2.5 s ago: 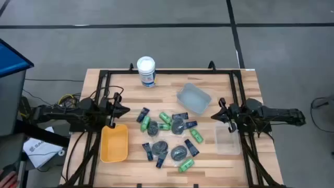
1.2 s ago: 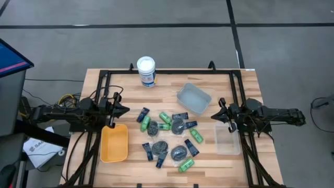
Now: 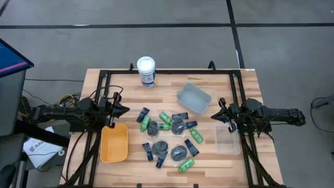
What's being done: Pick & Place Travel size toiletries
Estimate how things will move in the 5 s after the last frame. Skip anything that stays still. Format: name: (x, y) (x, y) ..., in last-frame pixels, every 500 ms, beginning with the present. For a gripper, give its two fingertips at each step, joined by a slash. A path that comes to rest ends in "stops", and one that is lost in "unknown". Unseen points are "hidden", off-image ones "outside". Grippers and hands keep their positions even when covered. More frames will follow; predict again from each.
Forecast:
robot's right gripper: (211, 117)/(211, 117) (211, 116)/(211, 116) (212, 115)/(212, 115) (210, 109)/(210, 109) (204, 114)/(204, 114) (199, 125)/(199, 123) (179, 124)/(180, 116) (175, 117)/(174, 110) (174, 115)/(172, 108) (176, 118)/(174, 112) (175, 118)/(173, 113)

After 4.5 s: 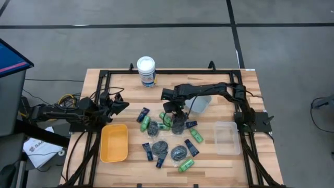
dark round item in clear wrapper: (178, 126) (180, 127) (180, 127) (181, 127) (181, 127) (181, 127) (180, 126) (181, 124) (184, 120) (204, 126) (223, 134)
robot's right gripper: (176, 118)/(174, 112) (175, 118)/(173, 113) (180, 118)/(179, 113) (184, 121)/(186, 115) (185, 123)/(187, 117) (185, 122)/(185, 118) (185, 121)/(185, 121) (181, 116)/(181, 116) (188, 114)/(188, 114) (201, 115)/(201, 115) (232, 130)/(232, 130)

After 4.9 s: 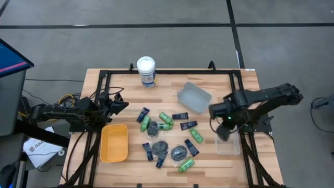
dark round item in clear wrapper: (223, 133) (224, 137) (225, 141) stops
dark round item in clear wrapper: (179, 153) (179, 153) (179, 153) (179, 153) (179, 153) (179, 153) (179, 153) (179, 153) (179, 153) (179, 153) (188, 150)
robot's right gripper: (229, 129)/(229, 129) (234, 135)/(234, 135) (233, 136)/(233, 135) (223, 139)/(227, 132) (196, 132)/(198, 125) (185, 140)/(185, 132) (181, 149)/(180, 140) (184, 151)/(183, 143) (183, 149)/(183, 146) (184, 147)/(184, 147) (184, 140)/(184, 140)

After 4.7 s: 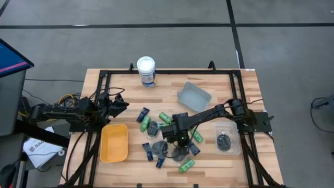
dark round item in clear wrapper: (179, 154) (194, 147) (208, 140) (221, 135) (224, 137) stops
robot's left gripper: (129, 104)/(127, 108) (129, 104)/(127, 107) (129, 104)/(126, 107) (129, 104)/(126, 107) (128, 104)/(126, 107) (129, 103)/(126, 107) (147, 110)/(145, 116) (161, 120)/(159, 126) (160, 114)/(158, 121) (159, 119)/(158, 124) (158, 121)/(156, 127)
robot's right gripper: (184, 145)/(184, 145) (190, 134)/(190, 134) (207, 125)/(207, 125) (229, 130)/(229, 130) (235, 132)/(235, 132) (233, 133)/(236, 129) (231, 134)/(237, 127) (229, 135)/(235, 129) (228, 136)/(234, 130) stops

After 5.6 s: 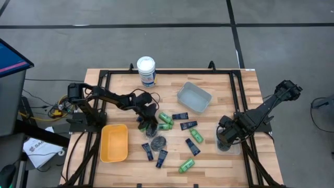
dark round item in clear wrapper: (151, 130) (154, 127) (159, 119) (162, 119) (165, 116) (167, 115) (167, 115) (167, 115) (172, 114) (193, 117) (212, 121)
robot's left gripper: (157, 124)/(157, 126) (159, 121)/(159, 121) (160, 112)/(160, 112) (162, 113)/(162, 113) (166, 108)/(166, 108) (166, 108)/(166, 108) (166, 108)/(166, 108) (166, 108)/(166, 108) (167, 108)/(166, 108) (159, 99)/(159, 104) (154, 95)/(154, 101)
robot's right gripper: (227, 137)/(233, 130) (227, 137)/(233, 130) (212, 133)/(218, 128) (179, 113)/(184, 108) (171, 112)/(176, 105) (169, 111)/(174, 103) (166, 115)/(171, 108) (167, 114)/(171, 108) (169, 112)/(169, 111) (179, 110)/(179, 110) (220, 122)/(220, 122)

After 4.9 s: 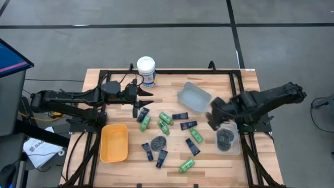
dark round item in clear wrapper: (210, 120) (218, 127) (226, 134) (227, 138) stops
robot's left gripper: (154, 95)/(154, 101) (154, 96)/(154, 102) (154, 96)/(154, 102) (154, 96)/(154, 102) (155, 100)/(155, 108) (156, 119)/(156, 127) (158, 128)/(159, 136) (159, 129)/(160, 137) (159, 132)/(160, 138) (159, 134)/(159, 136) (159, 135)/(159, 135)
robot's right gripper: (214, 119)/(214, 119) (230, 132)/(230, 132) (231, 137)/(231, 137) (228, 139)/(228, 139) (225, 140)/(230, 138) (224, 139)/(231, 138) (225, 139)/(231, 138) (225, 139)/(231, 138) (225, 139)/(231, 138) (224, 141)/(229, 140) (216, 140)/(219, 139)

